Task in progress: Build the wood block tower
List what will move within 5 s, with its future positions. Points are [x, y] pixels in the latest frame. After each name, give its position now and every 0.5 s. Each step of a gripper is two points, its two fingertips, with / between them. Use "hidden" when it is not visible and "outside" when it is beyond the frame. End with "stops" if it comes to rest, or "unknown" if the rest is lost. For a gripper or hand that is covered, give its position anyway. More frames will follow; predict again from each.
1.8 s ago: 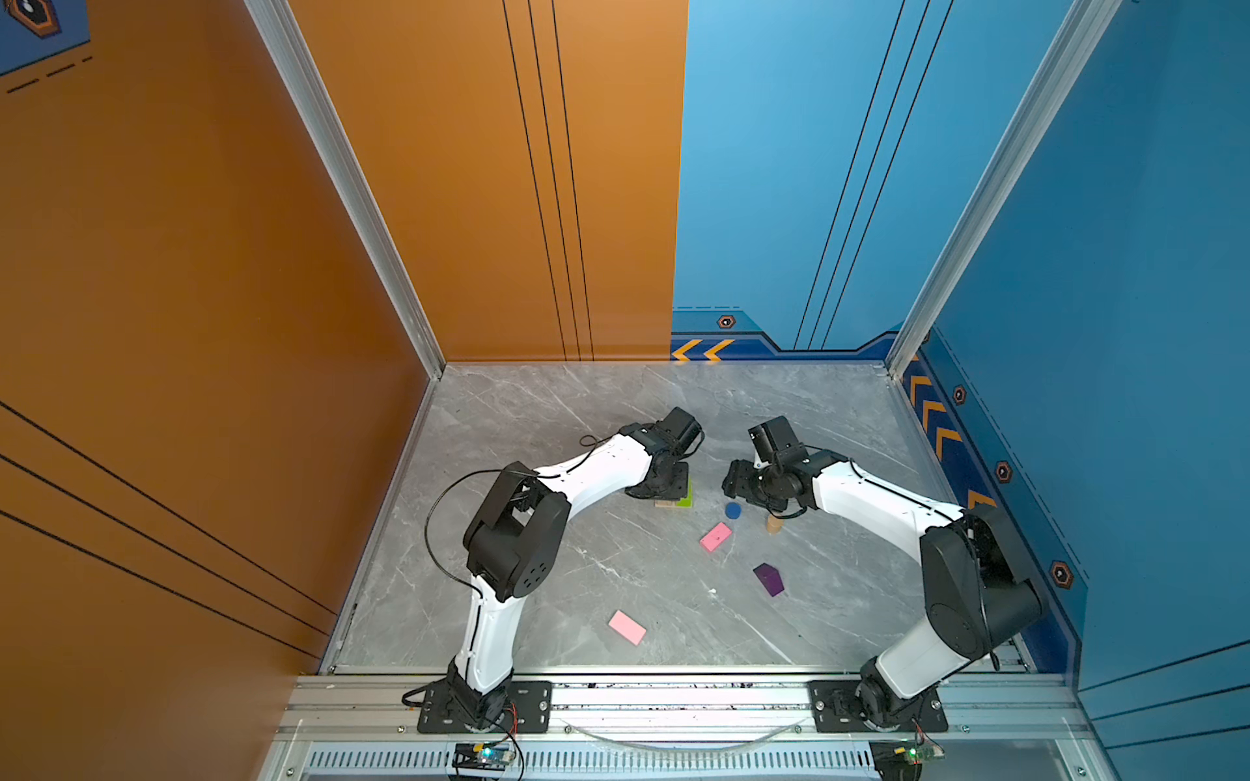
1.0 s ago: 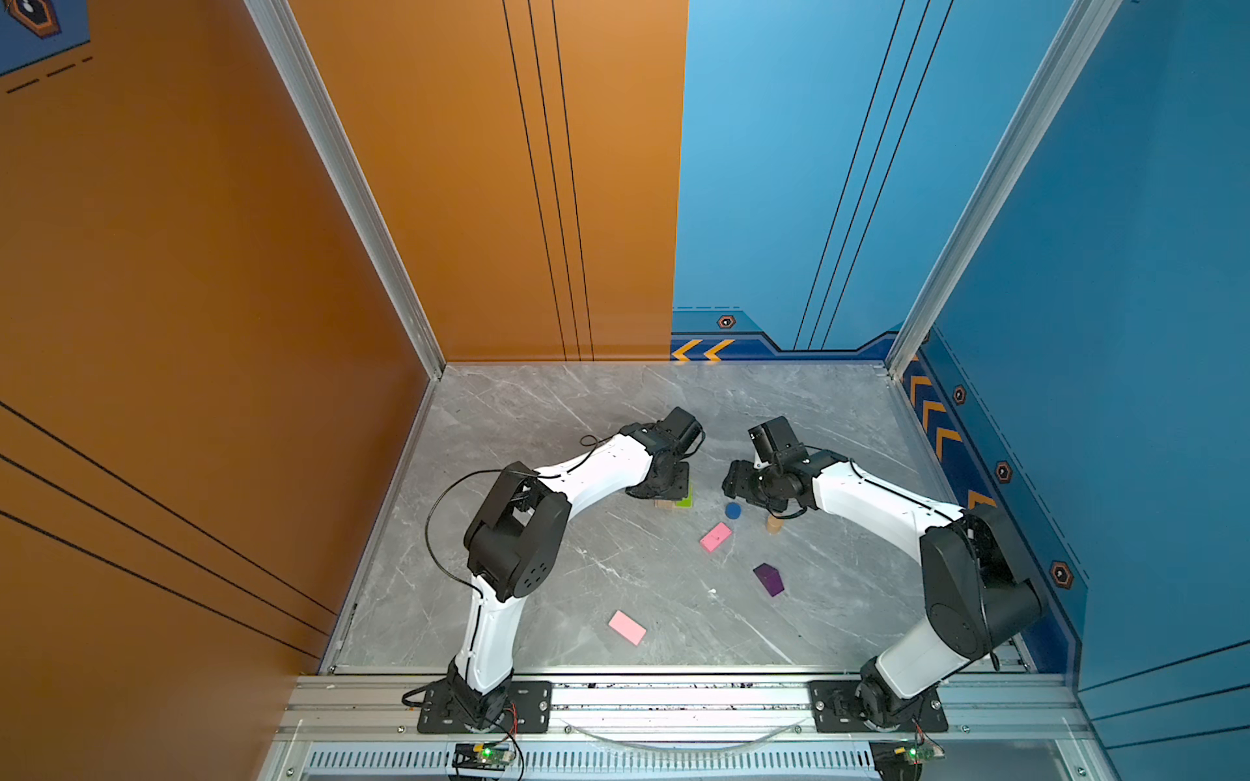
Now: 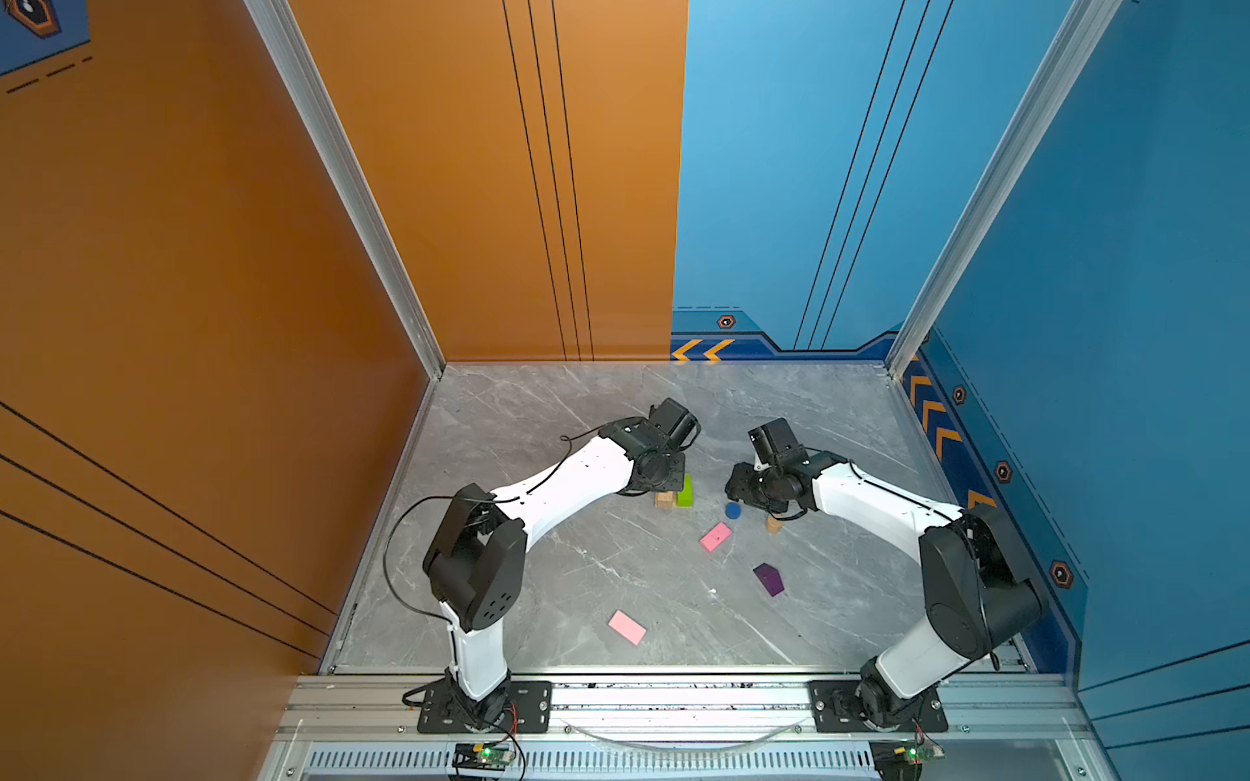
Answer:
robot's left gripper: [663, 479]/[664, 479] [658, 522]/[658, 522] [665, 517]/[665, 517] [665, 512]/[665, 512] [666, 511]/[666, 511] [667, 509]/[667, 509] [669, 507]/[669, 507] [669, 507]/[669, 507] [657, 484]/[662, 483] stops
robot's right gripper: [726, 489]/[751, 497] [731, 493]/[732, 493] [725, 495]/[726, 495] [724, 495]/[725, 495] [724, 495]/[725, 496] [723, 493]/[724, 494] [723, 493]/[724, 493] [721, 492]/[722, 493] [704, 486]/[719, 491] [692, 484]/[705, 488] [685, 484]/[699, 489]

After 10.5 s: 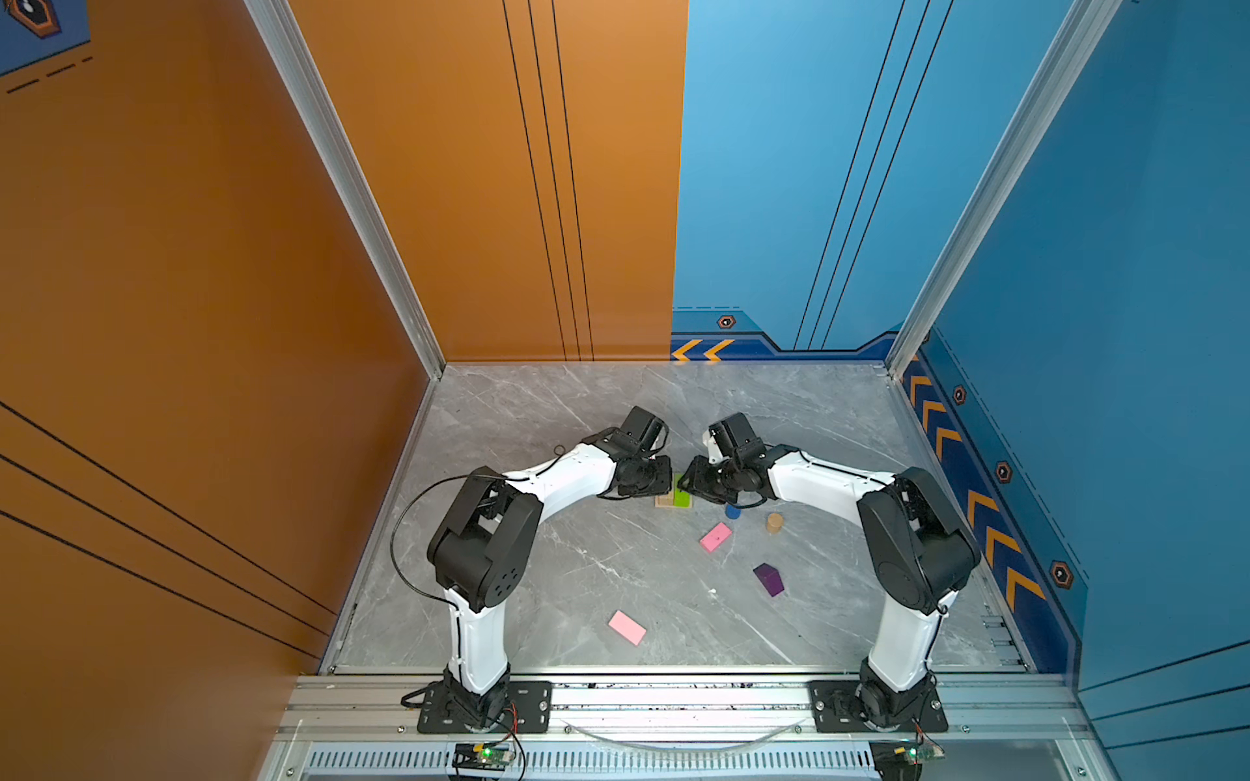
robot's left gripper: [659, 487]/[671, 485] [656, 475]/[669, 473] [636, 487]/[652, 485] [625, 494]/[641, 492] [620, 492]/[636, 490] [618, 496]/[634, 495] stops
robot's right gripper: [678, 485]/[692, 490] [682, 473]/[697, 479] [703, 498]/[732, 499] [698, 542]/[736, 530] [696, 544]/[731, 528] [701, 542]/[737, 528] [697, 546]/[732, 532] stops

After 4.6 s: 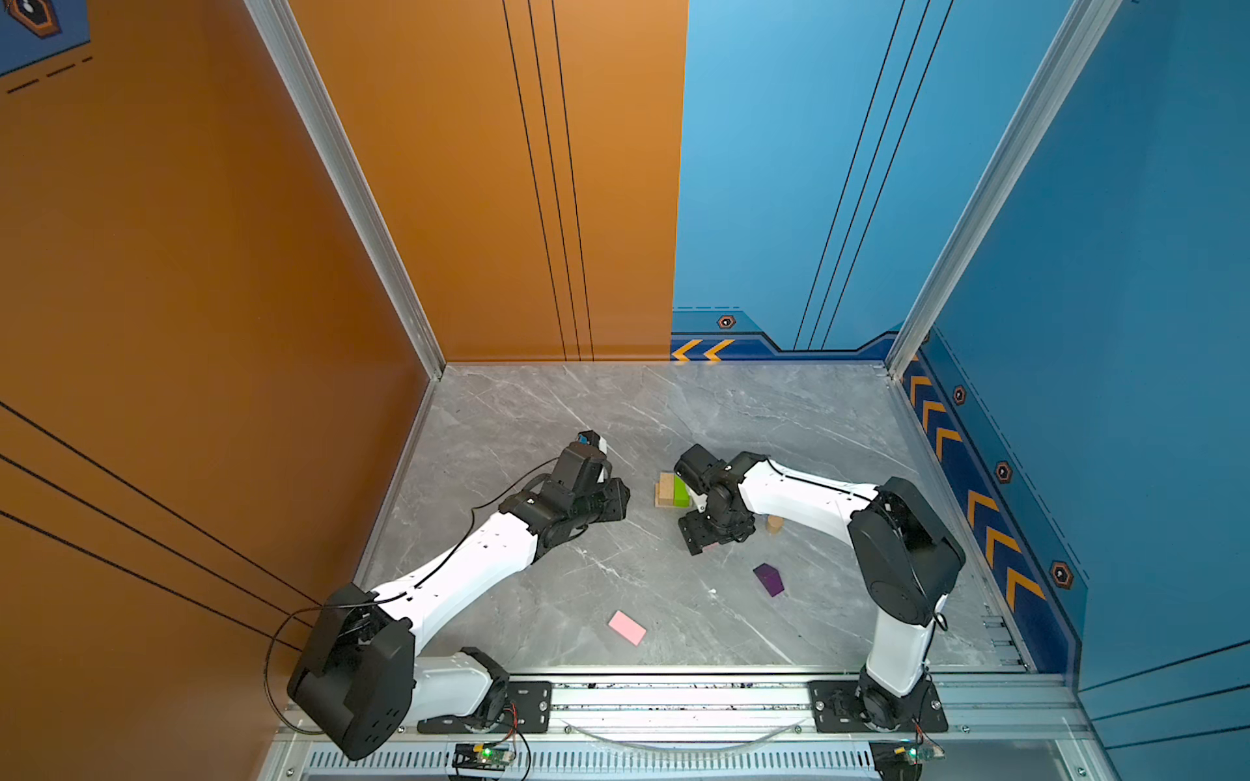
bright pink rectangular block: [713, 537] [711, 537] [708, 540] [707, 541] [707, 540] [707, 539] hidden [678, 482] stops
robot's left gripper: [612, 495]/[628, 494] [609, 497]/[626, 495] [607, 497]/[623, 495] [606, 499]/[623, 497] [604, 498]/[621, 496] [602, 497]/[619, 495] [592, 491]/[608, 487] [582, 481]/[598, 476] [575, 480]/[590, 474] stops
robot's right gripper: [691, 548]/[727, 535] [688, 545]/[722, 534] [687, 545]/[719, 534] [688, 546]/[718, 535] [689, 546]/[717, 537] [687, 542]/[714, 534] [674, 515]/[703, 509] [660, 485]/[688, 482] [660, 475]/[689, 474] stops

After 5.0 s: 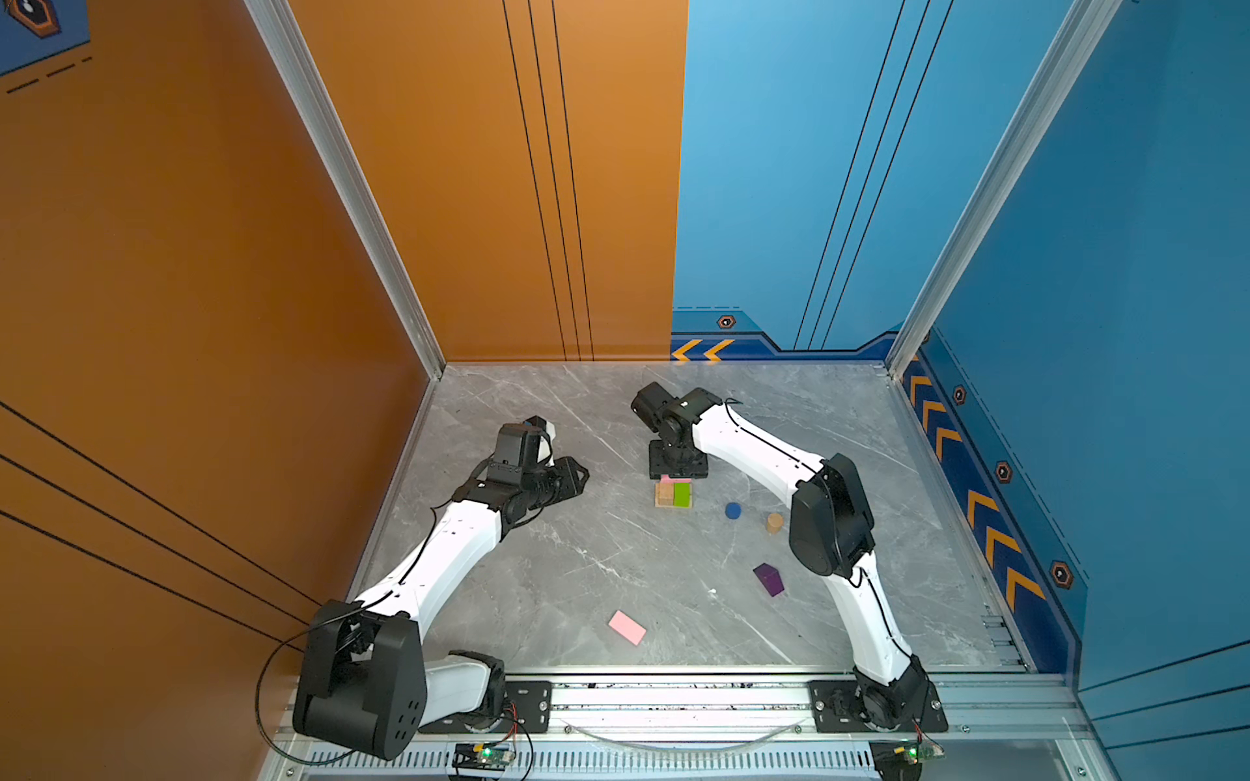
robot's left gripper: [572, 480]/[587, 474] [572, 481]/[587, 476] [572, 482]/[587, 476] [572, 482]/[587, 476] [572, 482]/[587, 477] [572, 482]/[587, 477] [572, 482]/[587, 477] [572, 484]/[588, 478] [595, 502]/[617, 500] [615, 565]/[645, 577] [617, 601]/[649, 616]
robot's right gripper: [661, 474]/[691, 473] [660, 477]/[691, 476] [660, 478]/[691, 478] [659, 478]/[691, 478] [659, 478]/[691, 478] [660, 481]/[691, 482] [657, 480]/[693, 482] [652, 467]/[699, 470] [670, 460]/[719, 465] [694, 475]/[739, 481] [708, 475]/[751, 483]

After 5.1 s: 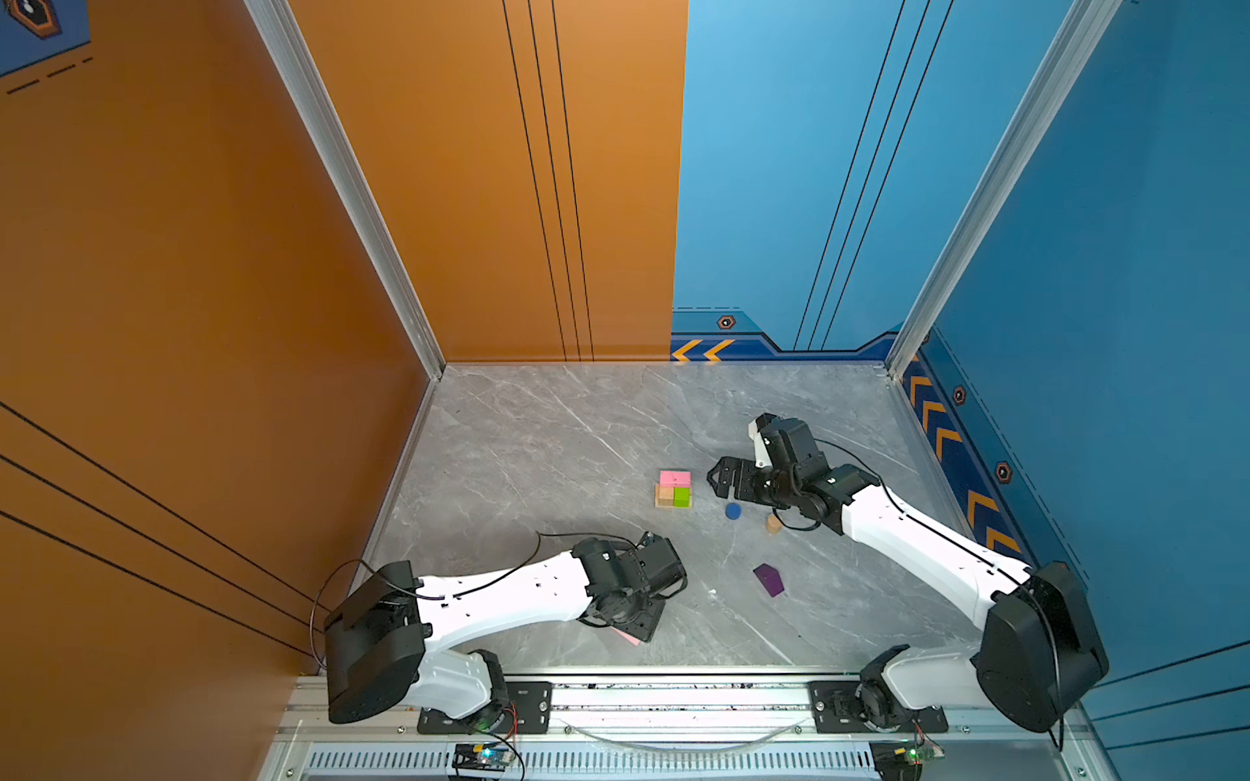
robot's left gripper: [617, 608]/[649, 623] [603, 618]/[646, 635] [606, 620]/[648, 636] [606, 622]/[646, 637] [606, 625]/[642, 638] [608, 626]/[644, 639] [610, 628]/[644, 640] [609, 630]/[643, 642] [614, 624]/[645, 635] [637, 543]/[669, 546] [652, 509]/[683, 512]

